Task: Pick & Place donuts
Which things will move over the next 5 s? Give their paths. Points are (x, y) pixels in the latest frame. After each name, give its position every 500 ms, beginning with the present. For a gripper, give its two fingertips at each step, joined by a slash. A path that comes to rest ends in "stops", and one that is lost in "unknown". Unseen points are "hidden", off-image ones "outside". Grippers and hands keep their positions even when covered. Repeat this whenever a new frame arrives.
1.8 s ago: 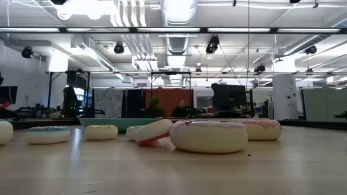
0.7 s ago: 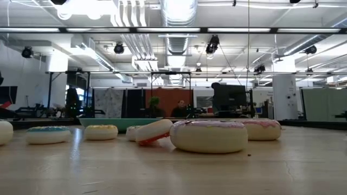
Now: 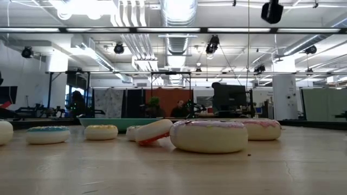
robot's left gripper: outside (103, 4)/(103, 4) (100, 15)/(100, 15) (103, 17)/(103, 17) (104, 18)/(104, 18) (106, 21)/(106, 21) (109, 22)/(109, 22) (111, 20)/(111, 20) (110, 28)/(110, 28) (105, 43)/(105, 43) (76, 70)/(73, 60)
robot's right gripper: outside (278, 48)/(282, 53) outside outside outside (266, 76)/(266, 76) (240, 109)/(240, 109) (238, 106)/(245, 106) (232, 70)/(234, 76) (251, 58)/(251, 66) (258, 55)/(255, 67)

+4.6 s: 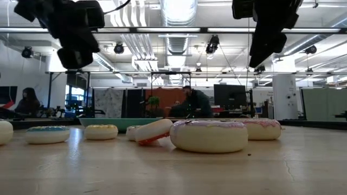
small blue-frosted donut: (48, 135) (48, 135) (48, 135) (59, 127) (113, 87) (173, 73) (221, 108) hidden hidden hidden hidden
robot's left gripper: (95, 49)/(95, 47) (64, 86)/(61, 78) (52, 124)/(52, 120) (51, 143)/(50, 142) (78, 102)/(78, 102) (180, 70)/(180, 70) (218, 108)/(218, 108) (210, 111)/(216, 110) (165, 79)/(169, 74) (116, 65)/(121, 55) (89, 116)/(97, 109)
robot's right gripper: (254, 56)/(253, 66) (258, 58)/(256, 69) (264, 73)/(262, 80) (264, 73)/(261, 80) (251, 41)/(254, 50) (254, 34)/(258, 41) (260, 29)/(265, 35) (266, 33)/(272, 39) (260, 43)/(264, 48) (259, 31)/(263, 40) (258, 45)/(261, 51)

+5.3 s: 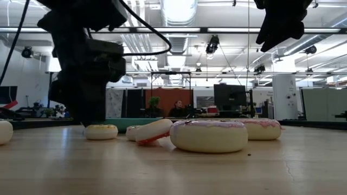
small yellow-frosted donut: (101, 132) (136, 98) (174, 78) hidden hidden hidden hidden hidden hidden hidden hidden
small white sprinkled donut: (140, 133) (140, 133) (140, 133) (140, 133) (140, 133) (140, 133) (143, 133) (156, 123) (200, 90) (208, 119) hidden
robot's left gripper: (94, 129)/(102, 123) (101, 133)/(103, 133) (175, 83)/(175, 83) (200, 113)/(201, 113) (185, 77)/(190, 72) (146, 101)/(145, 93) (143, 129)/(143, 127) (157, 134)/(157, 133) (200, 92)/(200, 92) (205, 115)/(210, 115) (184, 84)/(186, 77)
robot's right gripper: (258, 44)/(262, 50) (258, 44)/(262, 51) (259, 43)/(262, 50) (271, 35)/(274, 42) (273, 39)/(276, 45) (275, 48)/(277, 53) (274, 48)/(277, 54) (276, 50)/(278, 55) (275, 50)/(278, 55) (276, 50)/(279, 55) (279, 56)/(281, 60)

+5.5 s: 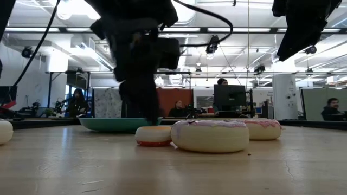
small red-frosted donut: (155, 136) (153, 132) (149, 136) (174, 93) hidden (209, 22) (209, 25) (210, 29) (211, 28) (219, 35) (228, 57)
robot's left gripper: (154, 121)/(155, 113) (156, 133)/(158, 131) (148, 144)/(148, 143) (179, 91)/(179, 91) outside (206, 21)/(206, 21) (206, 29)/(206, 29) (207, 28)/(207, 28) (208, 26)/(208, 26) (206, 29)/(209, 23) (171, 52)/(175, 43)
robot's right gripper: (279, 56)/(280, 60) (279, 56)/(280, 60) (279, 57)/(281, 61) (268, 41)/(271, 49) outside outside/(230, 3) (219, 14)/(226, 26) (209, 20)/(219, 34) (211, 24)/(217, 32) (216, 32)/(217, 32) (239, 69)/(239, 69)

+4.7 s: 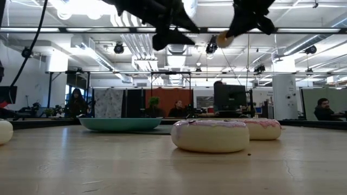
small red-frosted donut: (224, 39) (231, 68) (238, 98) (242, 116) stops
robot's left gripper: (194, 41)/(198, 32) (158, 57)/(163, 49) (140, 62)/(145, 52) (139, 61)/(144, 51) (139, 59)/(142, 48) (68, 79)/(66, 68) outside outside outside outside outside
robot's right gripper: (227, 39)/(227, 39) (237, 87)/(237, 87) (249, 119)/(249, 119) (242, 109)/(241, 108) (246, 81)/(242, 86) (235, 83)/(234, 88) (230, 84)/(231, 89) (231, 86)/(232, 90) (238, 89)/(237, 92) (238, 90)/(237, 92) (226, 60)/(230, 64)

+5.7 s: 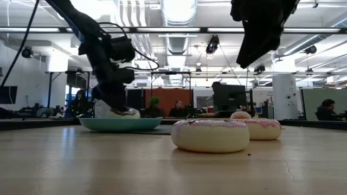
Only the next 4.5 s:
large white-frosted donut: (123, 114) (127, 121) (127, 121) (127, 121) (127, 121) hidden hidden hidden hidden hidden
large pink-frosted donut: (256, 129) (256, 129) (255, 129) (238, 120) (156, 89) (136, 99) (132, 115) stops
robot's left gripper: (121, 113)/(122, 112) (121, 85)/(126, 80) (114, 59)/(118, 52) (105, 52)/(108, 44) (82, 50)/(85, 40) (74, 52)/(78, 43) (76, 52)/(78, 43) (116, 70)/(120, 53) (165, 98)/(177, 83) (180, 134)/(194, 129)
robot's right gripper: (239, 64)/(242, 67) (258, 96)/(263, 103) (252, 132)/(258, 134) (243, 119)/(244, 119) (157, 84)/(157, 84) (134, 113)/(136, 113) (148, 92)/(156, 93) (226, 68)/(229, 73) (285, 72)/(285, 77) (295, 71)/(293, 76)

